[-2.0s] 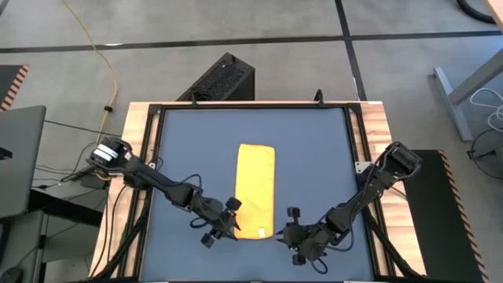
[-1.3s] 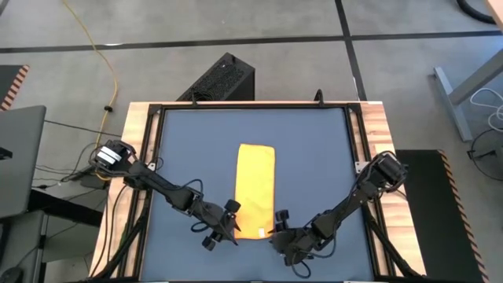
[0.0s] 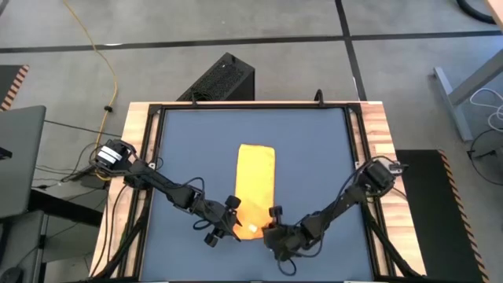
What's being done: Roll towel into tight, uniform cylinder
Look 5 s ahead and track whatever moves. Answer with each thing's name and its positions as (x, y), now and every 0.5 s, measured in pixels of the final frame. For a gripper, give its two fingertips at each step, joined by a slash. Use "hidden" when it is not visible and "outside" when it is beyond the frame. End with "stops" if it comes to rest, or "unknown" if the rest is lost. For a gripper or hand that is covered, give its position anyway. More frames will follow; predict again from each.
robot's left gripper: (243, 226)/(238, 234) (243, 227)/(238, 235) (242, 231)/(238, 239) (242, 231)/(237, 239) (242, 231)/(237, 239) (241, 232)/(236, 240) (240, 232)/(235, 240) (241, 232)/(236, 240) (242, 229)/(237, 237) (236, 228)/(230, 237) (234, 235)/(228, 244)
robot's right gripper: (262, 231)/(262, 231) (263, 238)/(263, 238) (267, 244)/(267, 241) (270, 247)/(270, 244) (272, 250)/(271, 247) (271, 250)/(271, 247) (277, 251)/(277, 248) (278, 250)/(278, 247) (276, 249)/(277, 246) (271, 255)/(272, 244) (264, 256)/(264, 244)

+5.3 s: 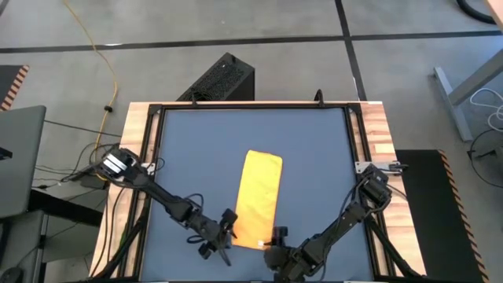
robot's left gripper: (238, 238)/(232, 247) (240, 238)/(237, 243) (234, 241)/(234, 241) (228, 246)/(228, 246) (225, 245)/(225, 247) (221, 240)/(219, 243) (232, 243)/(228, 250) (234, 236)/(230, 248) (235, 239)/(234, 244) (230, 235)/(230, 235) (227, 229)/(227, 229)
robot's right gripper: (265, 255)/(266, 243) (268, 245)/(269, 241) (267, 244)/(267, 244) (263, 245)/(263, 245) (264, 241)/(264, 240) (264, 240)/(264, 239) (264, 239)/(264, 239) (264, 239)/(264, 239) stops

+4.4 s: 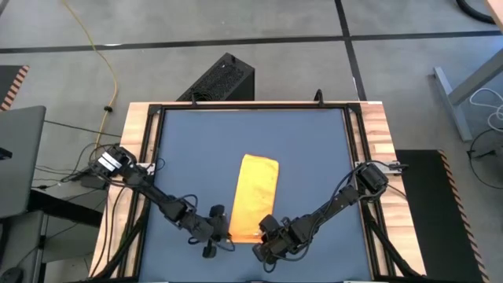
robot's left gripper: (232, 238)/(232, 238) (227, 229)/(227, 229) (226, 229)/(226, 229) (226, 229)/(226, 229) (226, 229)/(226, 229) (226, 229)/(226, 229) (226, 229)/(226, 229) (226, 229)/(226, 229) (221, 217)/(220, 221) (225, 234)/(223, 238) (232, 254)/(229, 258)
robot's right gripper: (264, 239)/(264, 239) (262, 237)/(263, 236) (260, 237)/(264, 234) (264, 240)/(269, 234) (259, 246)/(261, 236) (256, 248)/(257, 238) (256, 242)/(257, 234) (258, 240)/(259, 236) (259, 241)/(259, 241) (261, 246)/(261, 246) (261, 246)/(261, 246)

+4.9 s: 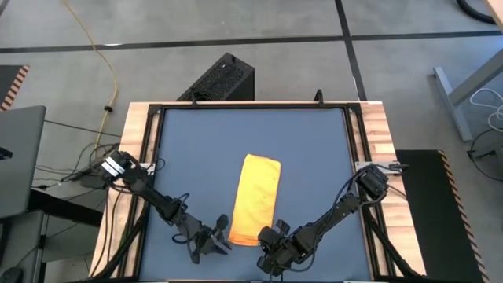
robot's left gripper: (231, 251)/(228, 255) (239, 244)/(236, 248) (240, 236)/(240, 236) (236, 235)/(236, 235) (234, 237)/(234, 237) (233, 236)/(233, 236) (233, 237)/(231, 240) (232, 239)/(229, 244) (234, 241)/(228, 250) (234, 235)/(229, 243) (231, 236)/(231, 236)

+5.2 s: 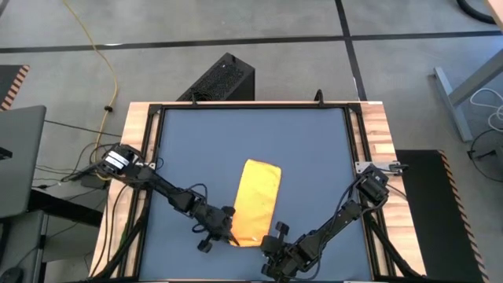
robot's right gripper: (261, 247)/(261, 246) (262, 252)/(263, 249) (260, 264)/(261, 254) (252, 252)/(253, 242) (252, 254)/(253, 247) (250, 259)/(251, 257) (254, 255)/(254, 254) (253, 254)/(256, 251) (253, 253)/(259, 246) (254, 257)/(258, 247) (250, 258)/(250, 248)

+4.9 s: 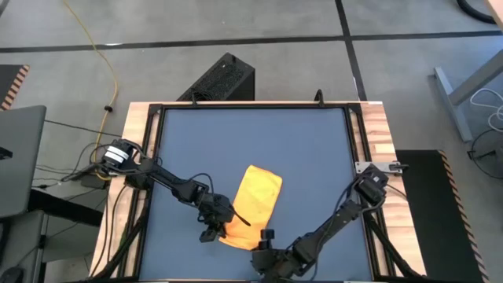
robot's left gripper: (224, 235)/(224, 235) (224, 235)/(224, 235) (226, 229)/(223, 234) (220, 225)/(216, 231) (221, 236)/(215, 242) (227, 236)/(223, 241) (226, 234)/(221, 239) (227, 238)/(226, 238) (220, 243)/(220, 243) (219, 241)/(219, 241) (216, 239)/(216, 239)
robot's right gripper: (250, 262)/(250, 251) (252, 253)/(252, 244) (252, 248)/(252, 247) (251, 249)/(251, 249) (251, 253)/(251, 252) (250, 251)/(250, 251) (249, 251)/(249, 250) (250, 252)/(250, 252) (251, 252)/(251, 251) (249, 258)/(249, 257) (249, 256)/(249, 255)

